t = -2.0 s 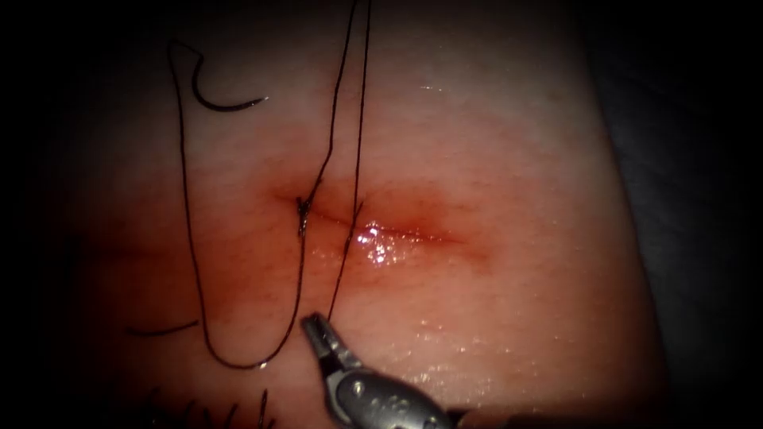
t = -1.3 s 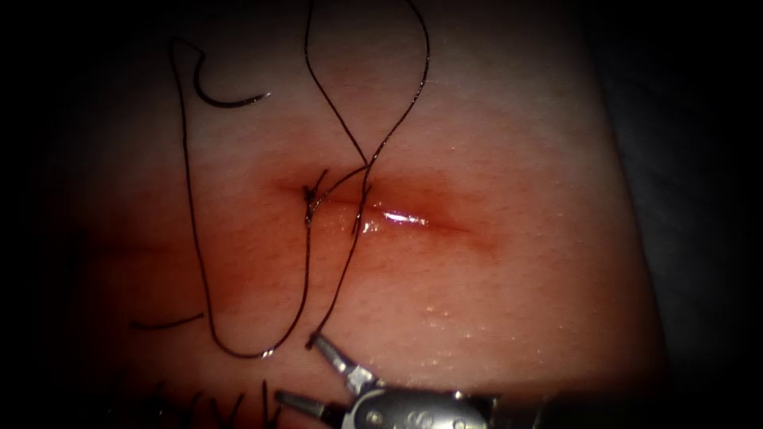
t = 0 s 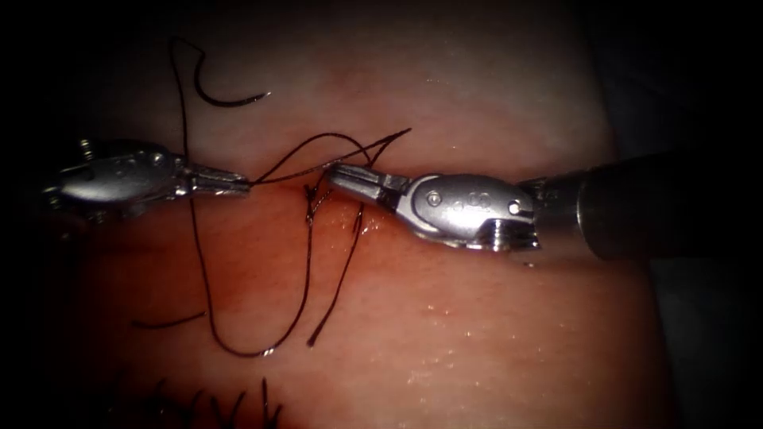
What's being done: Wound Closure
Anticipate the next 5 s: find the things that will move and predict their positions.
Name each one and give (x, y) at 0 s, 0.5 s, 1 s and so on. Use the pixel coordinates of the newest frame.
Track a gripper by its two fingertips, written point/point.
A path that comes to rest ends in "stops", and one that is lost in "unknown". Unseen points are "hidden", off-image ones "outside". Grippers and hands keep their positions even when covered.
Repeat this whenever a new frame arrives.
black suture thread: (279, 210) (278, 211) (279, 211) (278, 212) (275, 214) (274, 215) (276, 215) (273, 222) (264, 242) (253, 264) (243, 286)
curved suture needle: (224, 87) (224, 87) (224, 87) (224, 87) (224, 87) (224, 87) (224, 87) (224, 87) (228, 85) (233, 82) (237, 79)
short black thread scrap: (168, 323) (168, 323) (168, 323) (168, 323) (168, 323) (168, 323) (168, 323) (168, 323) (164, 327) (159, 331) (154, 336)
left gripper: (250, 181)/(249, 191) (284, 209)/(283, 218) (300, 209)/(298, 219) (309, 218)/(306, 227) (300, 220)/(297, 230) (293, 233)/(291, 243) (289, 271)/(287, 281) (276, 325)/(274, 336) outside outside outside
right gripper: (333, 166)/(328, 176) (296, 156)/(295, 169) (299, 228)/(305, 240) (311, 287)/(326, 299) (303, 319)/(335, 342) (309, 339)/(322, 347) (327, 303)/(335, 310) (332, 249)/(341, 258) (344, 208)/(353, 218) (359, 171)/(367, 181) (373, 133)/(381, 144)

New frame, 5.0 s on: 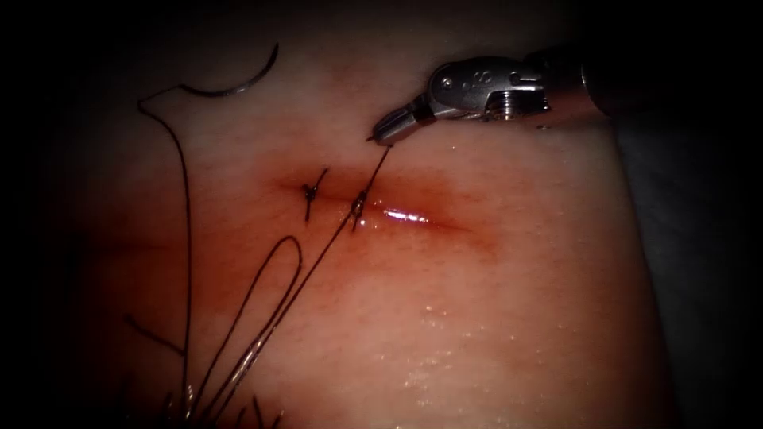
black suture thread: (243, 286) (244, 287) (245, 288) (262, 276) (264, 255) (266, 243) (269, 234) (269, 230) (269, 235) (273, 239) (277, 239)
left gripper: outside outside (203, 419)/(197, 427) (271, 328)/(265, 342) (311, 208)/(307, 225) (322, 152)/(318, 168) (318, 110)/(314, 125) (330, 102)/(327, 118) (348, 169)/(346, 180) (365, 193)/(362, 205) (376, 195)/(373, 207)
right gripper: (373, 133)/(381, 144) (378, 116)/(387, 148) (383, 99)/(392, 152) (448, 60)/(454, 120) (417, 121)/(417, 156) (352, 160)/(351, 172) (293, 178)/(292, 189) (275, 189)/(274, 201) (320, 161)/(317, 172) (378, 126)/(356, 155) (425, 141)/(396, 156)

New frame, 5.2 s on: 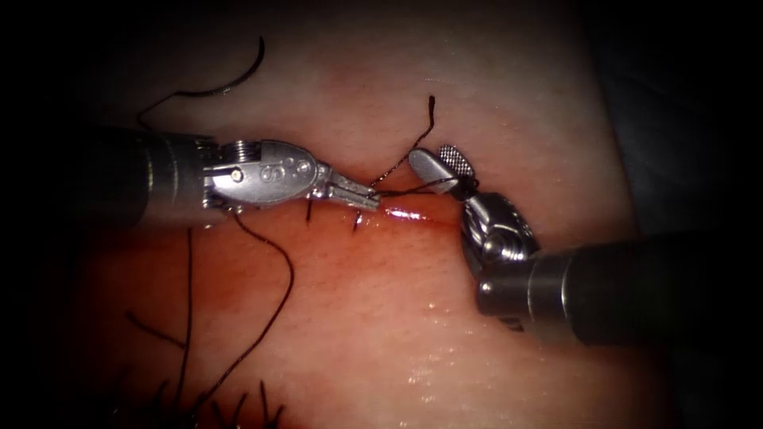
black suture thread: (279, 240) (276, 239) (274, 239) (274, 242) (273, 244) (274, 244) (271, 244) (270, 243) (265, 240) (259, 234) (258, 211)
left gripper: (380, 195)/(377, 207) (381, 197)/(378, 209) (381, 198)/(377, 210) (383, 200)/(379, 212) (381, 204)/(378, 215) (380, 203)/(376, 214) (375, 202)/(372, 214) (368, 201)/(364, 212) (351, 157)/(348, 167) (341, 99)/(337, 106) (364, 21)/(360, 30)
right gripper: (444, 148)/(412, 156) (432, 130)/(403, 135) (424, 123)/(395, 130) (420, 129)/(391, 140) (415, 131)/(383, 144) (418, 135)/(384, 147) (422, 130)/(380, 137) (412, 124)/(393, 127) (402, 139)/(390, 142) (389, 167)/(378, 172) (370, 214)/(358, 220)

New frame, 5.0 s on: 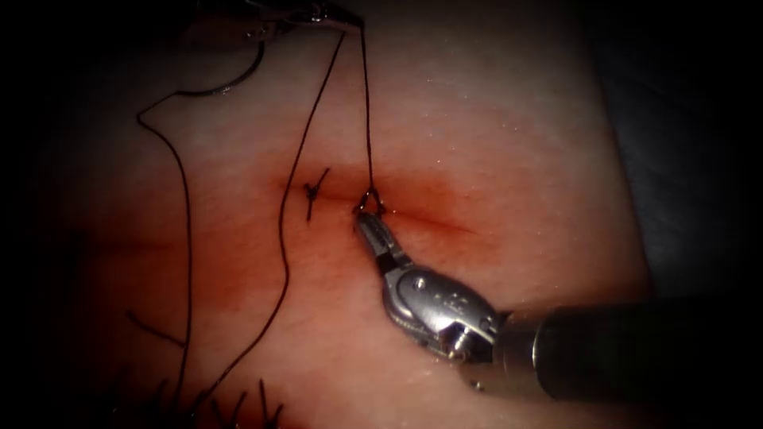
left gripper: (364, 21)/(360, 30) outside outside outside outside (273, 14)/(270, 25) (236, 22)/(233, 35) (224, 26)/(222, 39) (213, 18)/(212, 29) (215, 17)/(214, 28) (220, 14)/(219, 25)
right gripper: (370, 214)/(358, 220) (341, 237)/(328, 243) (337, 250)/(325, 256) (339, 263)/(327, 269) (353, 268)/(334, 286) (393, 248)/(347, 312) (426, 241)/(398, 317) (404, 161)/(375, 222) (360, 141)/(331, 197) (341, 147)/(314, 201) (325, 146)/(299, 198)

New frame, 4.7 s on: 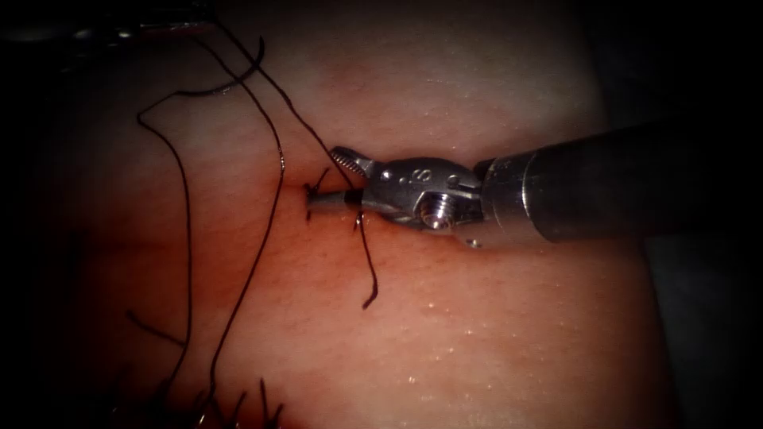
black suture thread: (246, 213) (247, 212) (247, 212) (247, 212) (246, 211) (234, 200) (262, 197) (270, 204) (264, 208) stops
left gripper: (216, 17)/(215, 27) (223, 12)/(222, 23) (227, 11)/(225, 21) (227, 12)/(225, 23) (212, 8)/(211, 19) (234, 0)/(232, 5) (341, 0)/(340, 7) (345, 11)/(363, 71) (285, 41)/(298, 142) (266, 112)/(271, 224) (320, 214)/(317, 327)
right gripper: (334, 150)/(306, 203) (320, 143)/(293, 195) (310, 142)/(284, 195) (302, 134)/(275, 188) (304, 145)/(299, 155) (473, 126)/(453, 186) (517, 132)/(497, 192) (496, 141)/(477, 202) (492, 149)/(473, 211) (486, 162)/(468, 226) (486, 184)/(469, 251)

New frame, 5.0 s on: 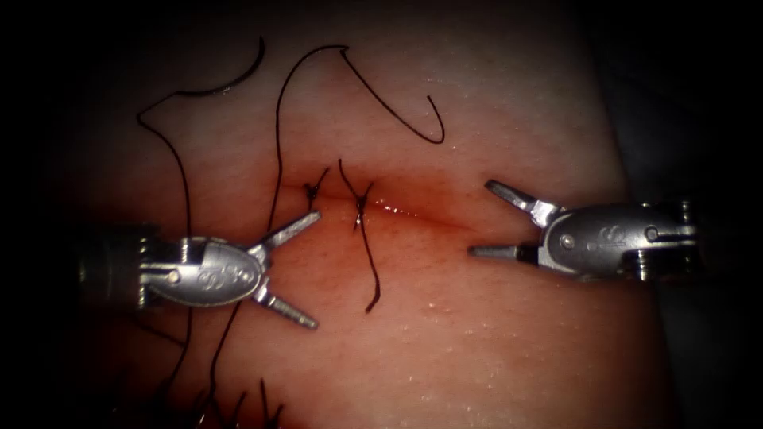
left gripper: (320, 214)/(317, 327) (381, 263)/(365, 329) (391, 265)/(372, 323) (381, 286)/(379, 295) (366, 271)/(364, 280) (361, 267)/(359, 277) (364, 270)/(361, 279) (363, 276)/(360, 286) (367, 309)/(364, 320) (405, 376)/(402, 386) (441, 422)/(438, 427)
right gripper: (486, 184)/(469, 251) (483, 187)/(465, 255) (480, 191)/(463, 259) (455, 196)/(442, 263) (391, 200)/(385, 265) (327, 194)/(324, 256) (302, 192)/(300, 250) (296, 190)/(294, 248) (366, 181)/(361, 242) (496, 171)/(485, 235) (526, 173)/(514, 235)

